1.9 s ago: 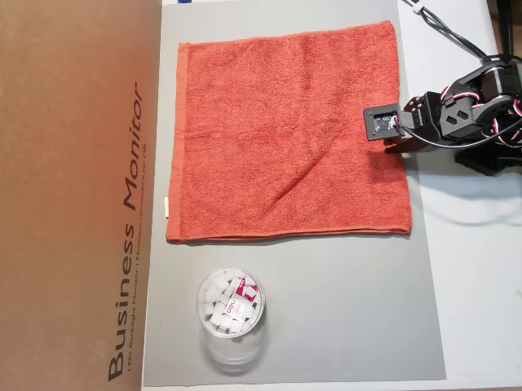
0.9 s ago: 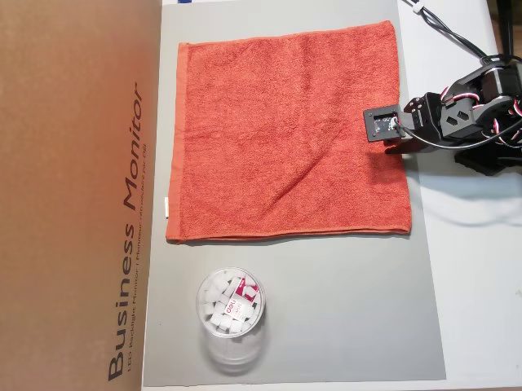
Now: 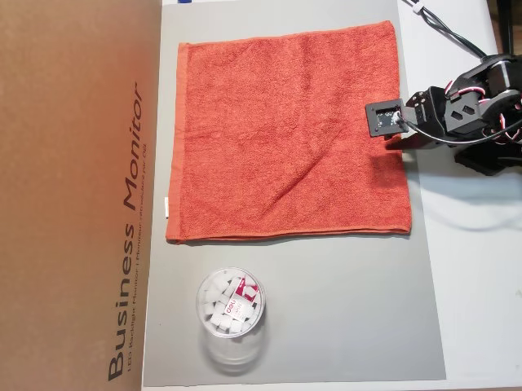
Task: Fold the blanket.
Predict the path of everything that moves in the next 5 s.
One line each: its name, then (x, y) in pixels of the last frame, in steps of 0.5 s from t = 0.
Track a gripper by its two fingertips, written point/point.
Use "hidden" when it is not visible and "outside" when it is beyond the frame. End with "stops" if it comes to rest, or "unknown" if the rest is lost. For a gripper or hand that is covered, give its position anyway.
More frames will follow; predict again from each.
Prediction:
gripper: (385, 146)/(384, 142) (385, 136)/(384, 132) (378, 110)/(378, 106) (376, 73)/(377, 68) (377, 38)/(380, 34) (392, 5)/(396, 3) outside outside outside (381, 11)/(401, 8) (379, 22)/(398, 17)

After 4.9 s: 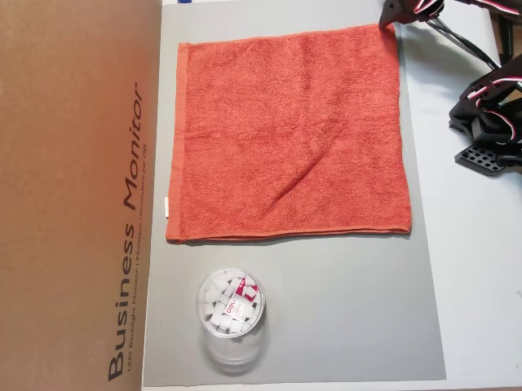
orange-red towel: (290, 134) (290, 134) (290, 134) (290, 134) (291, 133) (293, 130) (294, 126) (294, 124) (292, 123) (290, 124) (287, 125)
gripper: (381, 23)/(400, 19) (379, 31)/(398, 26) (374, 36)/(392, 30) (374, 41)/(383, 38) (375, 42)/(376, 42) (377, 35)/(378, 35) (376, 13)/(376, 13) (365, 0)/(365, 0) outside outside (307, 9)/(307, 9)

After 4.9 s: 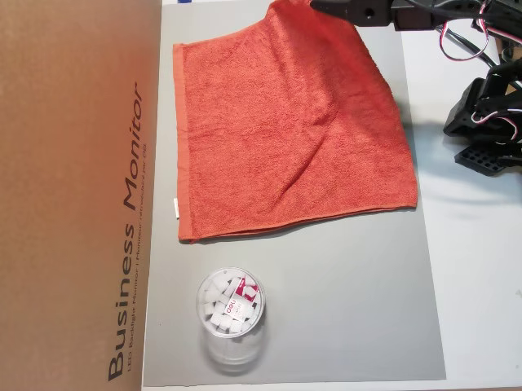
orange-red towel: (288, 125) (282, 128) (274, 141) (271, 147) (268, 154) (266, 159) (264, 160) (263, 161) (263, 162) (262, 164) (259, 168)
gripper: (310, 6)/(310, 6) (280, 17)/(280, 17) (255, 53)/(255, 53) (249, 100)/(249, 100) (229, 125)/(229, 125) (221, 170)/(221, 170) (207, 179)/(207, 179) (205, 192)/(205, 192) (199, 202)/(199, 202) (211, 228)/(211, 228) (213, 233)/(205, 213)

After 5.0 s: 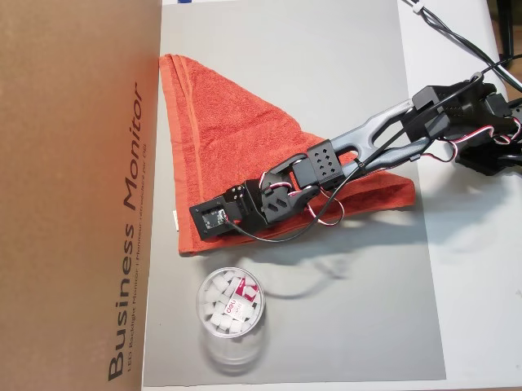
gripper: (213, 233)/(205, 213) (224, 230)/(216, 210) (244, 245)/(231, 225) (256, 239)/(241, 219) (276, 218)/(264, 194) (294, 184)/(285, 159) (326, 148)/(315, 122) (362, 144)/(343, 127) (382, 143)/(359, 137) (385, 153)/(362, 157) (388, 163)/(366, 172)

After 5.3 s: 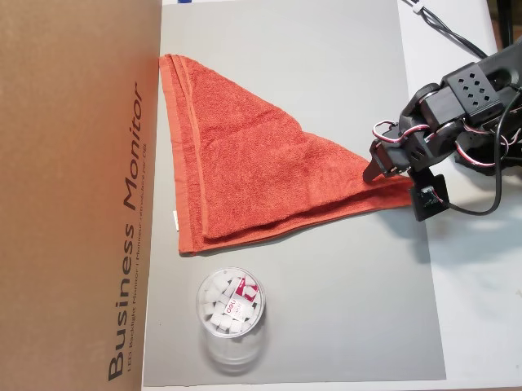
gripper: (389, 169)/(367, 179) (388, 176)/(368, 186) (376, 200)/(354, 205) (380, 209)/(358, 214) (386, 202)/(363, 206) (395, 200)/(372, 205) (386, 215)/(366, 221) (383, 217)/(381, 218) (383, 218)/(382, 218) (394, 217)/(393, 217) (396, 222)/(395, 222)

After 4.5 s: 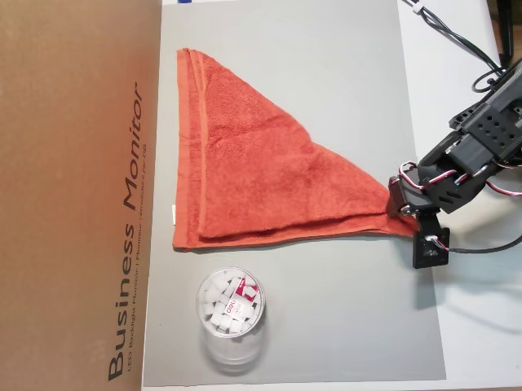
orange-red towel: (264, 173) (267, 174) (278, 177) (290, 179) (288, 171) (281, 162) (268, 152) (264, 144) (265, 133) (261, 134) (257, 136)
gripper: (394, 217)/(393, 217) (396, 222)/(395, 222) (419, 220)/(418, 220) (425, 218)/(424, 218) (414, 200)/(412, 199) (387, 174)/(387, 173) (348, 131)/(347, 130) (309, 85)/(309, 83) (282, 37)/(282, 36) (264, 32)/(264, 30) (242, 37)/(242, 36)

